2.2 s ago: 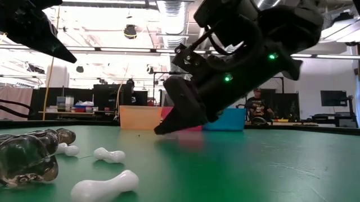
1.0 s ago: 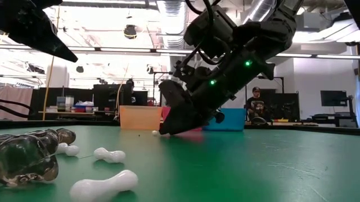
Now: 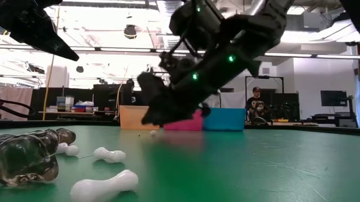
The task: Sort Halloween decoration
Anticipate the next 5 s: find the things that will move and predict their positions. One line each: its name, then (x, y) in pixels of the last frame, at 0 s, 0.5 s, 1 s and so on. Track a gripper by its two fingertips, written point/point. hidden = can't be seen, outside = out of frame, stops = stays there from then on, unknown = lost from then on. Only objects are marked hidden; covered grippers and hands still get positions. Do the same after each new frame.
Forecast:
robot's right gripper: (145, 119)/(155, 120) (156, 146)/(163, 145) (159, 140)/(159, 140) (150, 102)/(155, 103) (141, 130)/(155, 131) (152, 142)/(152, 142) (152, 123)/(152, 123) (181, 84)/(182, 84) (210, 98)/(213, 98) (176, 76)/(181, 81) (100, 72)/(112, 81)

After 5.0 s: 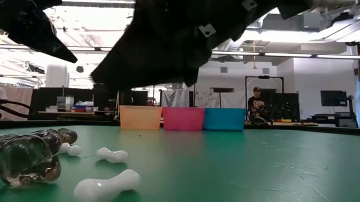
white toy bone: (112, 155) (112, 155) (113, 155) (134, 145) (154, 134) (160, 133) (153, 133) (149, 133) hidden hidden (137, 134)
robot's right gripper: (100, 72)/(112, 81) (112, 112)/(126, 116) (97, 171)/(117, 168) (112, 179)/(113, 179) (160, 112)/(161, 112) (186, 94)/(186, 94) (143, 93)/(146, 95) (140, 124)/(143, 124) (147, 132)/(146, 130) (144, 142)/(143, 139) (146, 144)/(146, 143)

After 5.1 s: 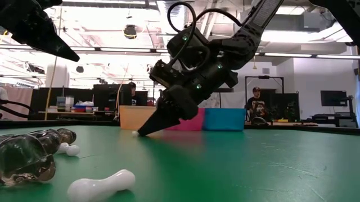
white toy bone: (137, 134) (142, 132) (155, 130) (156, 130) (155, 130) (155, 130) (166, 129) (165, 128) (161, 128) stops
robot's right gripper: (146, 144)/(146, 144) (140, 133)/(140, 133) (152, 92)/(152, 92) (148, 104)/(149, 105) (152, 134)/(154, 134) (156, 139)/(156, 139) (156, 114)/(156, 114) (182, 91)/(182, 91) (164, 117)/(164, 117) (156, 119)/(156, 119) (162, 123)/(162, 123)

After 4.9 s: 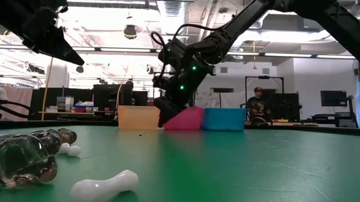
white toy bone: (161, 128) (166, 128) (169, 129) (170, 130) (170, 130) hidden hidden (113, 128) (124, 128) (139, 128) (147, 130)
robot's left gripper: (84, 61)/(84, 61) (84, 61)/(84, 61) (83, 62)/(83, 62) (83, 61)/(83, 61) (85, 59)/(85, 59) (84, 59)/(85, 59) (84, 60)/(85, 60) (85, 59)/(86, 59) (101, 84)/(101, 84) (128, 102)/(128, 102) (143, 121)/(143, 121)
robot's right gripper: (160, 122)/(160, 122) (162, 125)/(162, 125) (158, 116)/(158, 116) (163, 76)/(164, 76) (159, 109)/(165, 108) (164, 135)/(171, 134) (167, 139)/(170, 138) (162, 120)/(162, 120) (171, 30)/(171, 31) outside outside

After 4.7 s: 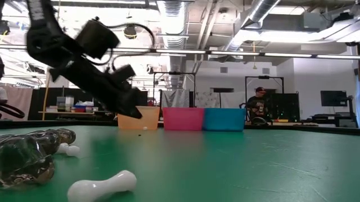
white toy bone: (145, 128) (149, 132) (152, 135) (156, 139) (159, 153) (159, 156) (160, 158) (160, 158) (159, 158) (154, 158) (143, 145)
white toy bone: (102, 187) (103, 187) (104, 187) (105, 187) (105, 187) (107, 184) (109, 180) (118, 182) (108, 180) (108, 182) (106, 182)
orange plastic bin: (138, 118) (141, 118) (144, 118) stops
pink plastic bin: (183, 119) (188, 119) (192, 119) (195, 119) hidden hidden (195, 119) stops
blue plastic bin: (224, 120) (229, 120) (234, 120) (237, 120) (237, 120) (237, 120) (237, 120) (237, 120) hidden hidden hidden
robot's left gripper: (137, 114)/(137, 114) (147, 130)/(147, 130) (158, 137)/(158, 137) (156, 116)/(156, 116) (126, 99)/(126, 99) (117, 105)/(117, 105) (118, 104)/(118, 104) (115, 100)/(115, 100) stops
robot's right gripper: outside outside outside (217, 5)/(217, 6) (147, 106)/(151, 110) outside (148, 106)/(150, 110) (168, 61)/(170, 69) (155, 155)/(165, 149) (171, 179)/(173, 173) (159, 158)/(159, 157)

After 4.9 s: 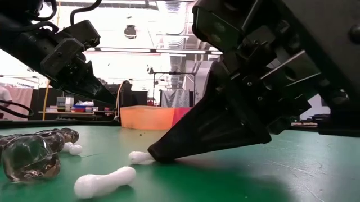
white toy bone: (144, 157) (137, 98) (195, 80) hidden hidden hidden hidden hidden hidden hidden hidden
white toy bone: (105, 182) (107, 183) (107, 183) (107, 183) (107, 183) (107, 183) (107, 183) hidden (137, 174) hidden hidden
robot's left gripper: (114, 101)/(114, 101) (114, 101)/(114, 101) (114, 102)/(114, 102) (113, 103)/(113, 103) (110, 105)/(110, 105) (109, 105)/(109, 105) (108, 105)/(108, 105) (106, 107)/(106, 107) (105, 108)/(105, 108) (105, 109)/(105, 109) (102, 109)/(102, 109)
robot's right gripper: (163, 166)/(163, 166) (147, 94)/(147, 94) (196, 80)/(197, 80) (228, 81)/(229, 81) (212, 75)/(215, 78) (163, 17)/(157, 37) (5, 40)/(28, 88) (111, 184)/(104, 178) outside (125, 126)/(125, 126) (180, 89)/(180, 89)

